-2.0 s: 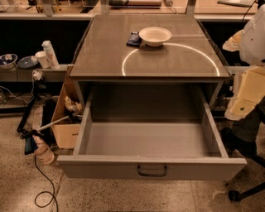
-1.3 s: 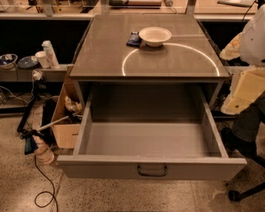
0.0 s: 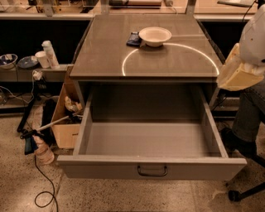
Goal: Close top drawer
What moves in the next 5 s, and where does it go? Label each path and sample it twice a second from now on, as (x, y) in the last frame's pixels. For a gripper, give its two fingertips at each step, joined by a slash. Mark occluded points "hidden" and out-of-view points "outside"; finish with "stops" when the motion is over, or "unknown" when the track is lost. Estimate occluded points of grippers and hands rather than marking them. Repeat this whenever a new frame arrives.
robot gripper with yellow fingers: (218, 79)/(219, 84) (219, 78)/(219, 83) (221, 78)/(222, 83) (224, 79)/(225, 84) (227, 80)/(229, 84) (228, 81)/(230, 85) (234, 85)/(236, 90) (239, 92)/(241, 97) (246, 100)/(248, 105) (253, 108)/(256, 113) outside

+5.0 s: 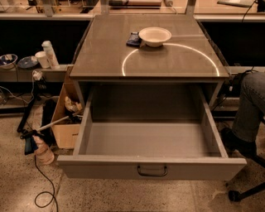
robot gripper with yellow fingers: outside outside (260, 137)/(262, 142) (250, 145)/(252, 151) (240, 154)/(242, 159) (231, 163)/(232, 168) (224, 173)/(226, 178) (213, 175)/(214, 180) (202, 175)/(204, 180) (191, 173)/(192, 178) (184, 173)/(185, 178)

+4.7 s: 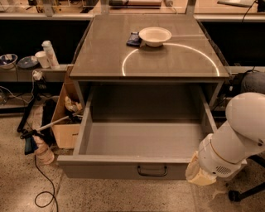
gray drawer with black handle: (151, 132) (151, 132) (151, 132) (151, 132) (151, 130) (150, 127) (150, 125) (150, 120) (149, 116) (149, 113) (149, 113)
robot gripper with yellow fingers: (187, 173)/(188, 178) (183, 173)/(184, 178) (179, 173)/(180, 178) (176, 173)/(177, 177) (167, 166)/(168, 171) (158, 160)/(159, 164) (157, 155)/(159, 159) (157, 145)/(158, 150) (158, 134)/(159, 138) (161, 127)/(161, 131) (163, 127)/(164, 131)

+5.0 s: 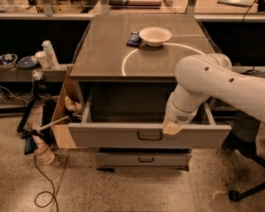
gray drawer with black handle: (149, 113) (149, 112) (149, 109) (148, 105) (148, 103) (148, 101) (148, 101) (148, 100) (148, 98) stops
robot gripper with yellow fingers: (163, 127)/(164, 131) (163, 130)/(163, 134) (163, 130)/(164, 134) (161, 124)/(162, 128) (161, 120)/(162, 125) (161, 117)/(162, 127) (161, 112)/(162, 131) (160, 105)/(162, 134) (159, 93)/(160, 126) (159, 95)/(160, 124) (159, 98)/(160, 120)

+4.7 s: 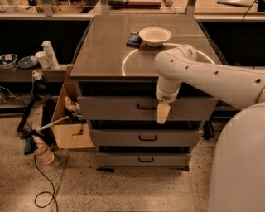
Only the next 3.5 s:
robot gripper with yellow fingers: (159, 95)/(160, 123) (159, 99)/(160, 118) (159, 104)/(160, 114) (159, 106)/(160, 111) stops

